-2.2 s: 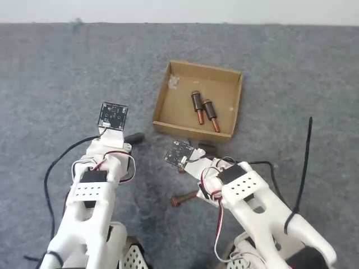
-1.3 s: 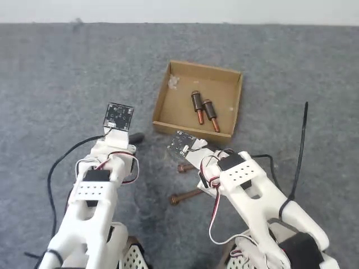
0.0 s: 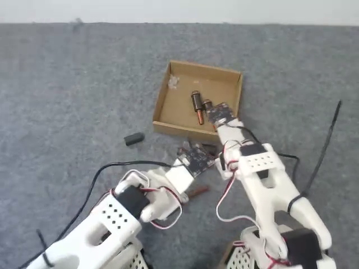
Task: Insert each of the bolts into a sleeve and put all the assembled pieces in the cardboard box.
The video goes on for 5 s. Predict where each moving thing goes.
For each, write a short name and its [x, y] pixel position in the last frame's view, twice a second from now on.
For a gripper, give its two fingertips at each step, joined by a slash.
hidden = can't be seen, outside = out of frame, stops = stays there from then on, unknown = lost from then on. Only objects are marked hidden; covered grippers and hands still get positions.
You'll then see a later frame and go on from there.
copper-coloured bolt: [190, 195] hidden hidden [188, 187] [186, 178] [186, 178] [186, 178] [186, 178] [186, 176] [186, 174] [186, 172]
left gripper: [170, 187]/[179, 197] [177, 190]/[185, 201] [183, 193]/[190, 204] [176, 182]/[185, 191] [169, 171]/[182, 177] [172, 172]/[185, 178] [171, 170]/[184, 175] [169, 170]/[184, 173] [169, 169]/[184, 172] stops

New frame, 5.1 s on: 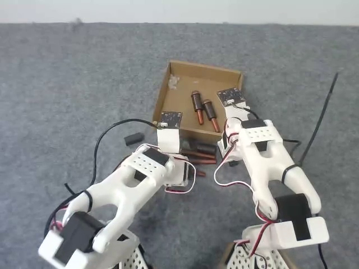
copper-coloured bolt: [186, 172] [185, 170] [184, 167] [183, 166] [182, 169] [182, 172] [181, 174] [181, 175] [182, 164] [182, 161] [181, 160]
copper-coloured bolt: [197, 161] [197, 160] [197, 160] [199, 159] [201, 160] [202, 160] [202, 160] [204, 160] [203, 158] stops
left gripper: [170, 168]/[184, 170] [169, 166]/[183, 167] [167, 162]/[180, 162] [166, 160]/[179, 160] [169, 165]/[182, 166] [171, 167]/[184, 170] [171, 168]/[184, 172] [169, 171]/[182, 174] [170, 164]/[184, 164] [169, 162]/[184, 160] [163, 158]/[178, 155]

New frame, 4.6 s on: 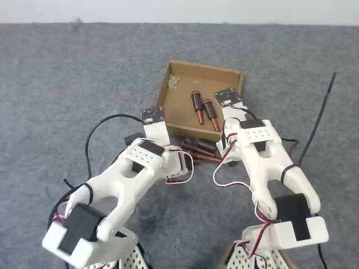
copper-coloured bolt: [182, 161] [181, 160] [180, 159] [180, 159] [179, 161] [173, 160] [168, 163] [166, 175] [164, 190] [164, 190] [170, 187]
left gripper: [169, 161]/[184, 160] [162, 158]/[176, 154] [157, 155]/[171, 150] [162, 155]/[175, 151] [162, 155]/[176, 153] [153, 155]/[167, 154] [145, 159]/[158, 161] [149, 165]/[161, 172] [155, 173]/[167, 184] [154, 179]/[163, 192] [160, 173]/[170, 184]

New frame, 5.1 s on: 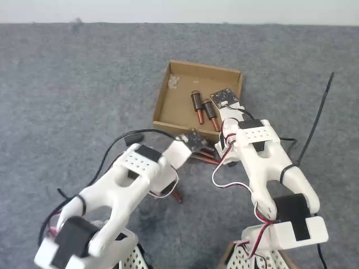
copper-coloured bolt: [171, 186] [175, 183] [178, 180] [180, 177] [180, 179] [176, 183] hidden [172, 183] [164, 180] [155, 164] [147, 155]
left gripper: [161, 172]/[171, 183] [164, 170]/[177, 180] [167, 168]/[180, 177] [169, 167]/[183, 174] [172, 169]/[184, 178] [171, 172]/[182, 181] [168, 174]/[180, 182] [168, 168]/[179, 173] [166, 166]/[174, 170] [154, 153]/[162, 155] [145, 145]/[152, 147]
right gripper: [224, 159]/[234, 155] [224, 159]/[234, 155] [224, 159]/[234, 155] [224, 159]/[234, 155] [224, 159]/[234, 155] [224, 159]/[234, 155] [224, 159]/[234, 155] [224, 159]/[234, 155] [224, 159]/[234, 155] [221, 157]/[231, 154] [212, 151]/[222, 148]

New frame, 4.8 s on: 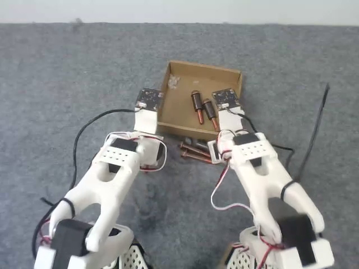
copper-coloured bolt: [149, 156] [144, 154] [144, 154] [144, 154] [144, 154] [144, 154] hidden [155, 113] [164, 115] [167, 111] [173, 108]
black sleeve: hidden hidden hidden [178, 129] [179, 129] [179, 133] [178, 137] [178, 138] [178, 140] [177, 141] [176, 143]
left gripper: [147, 146]/[154, 148] [142, 144]/[149, 145] [142, 144]/[149, 145] [142, 144]/[149, 145] [142, 144]/[149, 145] [141, 136]/[148, 137] [142, 116]/[150, 117] [150, 105]/[159, 104] [159, 106]/[168, 106] [162, 102]/[171, 102] [168, 100]/[177, 100]
right gripper: [216, 155]/[226, 152] [204, 145]/[214, 141] [189, 139]/[199, 134] [174, 134]/[185, 127] [175, 133]/[185, 126] [174, 137]/[185, 131] [173, 140]/[183, 134] [173, 141]/[183, 135] [173, 142]/[183, 137] [173, 143]/[183, 137] [172, 146]/[182, 140]

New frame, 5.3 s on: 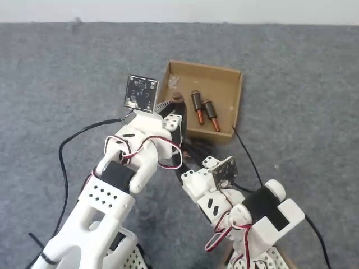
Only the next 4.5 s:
copper-coloured bolt: [177, 110] [177, 112] [178, 119] [179, 124] [179, 133] [167, 146] [138, 172] [126, 182] stops
black sleeve: [176, 145] [176, 145] hidden hidden hidden hidden [121, 179] stops
left gripper: [173, 102]/[182, 103] [173, 104]/[182, 105] [173, 111]/[182, 112] [175, 117]/[184, 118] [174, 125]/[184, 127] [167, 124]/[181, 126] [150, 115]/[172, 117] [107, 105]/[131, 103] [80, 113]/[89, 110] [67, 123]/[73, 116]
right gripper: [172, 148]/[182, 142] [172, 147]/[182, 141] [172, 147]/[182, 141] [175, 145]/[185, 139] [177, 143]/[186, 138] [179, 140]/[186, 135] [181, 136]/[185, 133] [181, 138]/[185, 135] [172, 143]/[176, 141] [156, 155]/[160, 153]

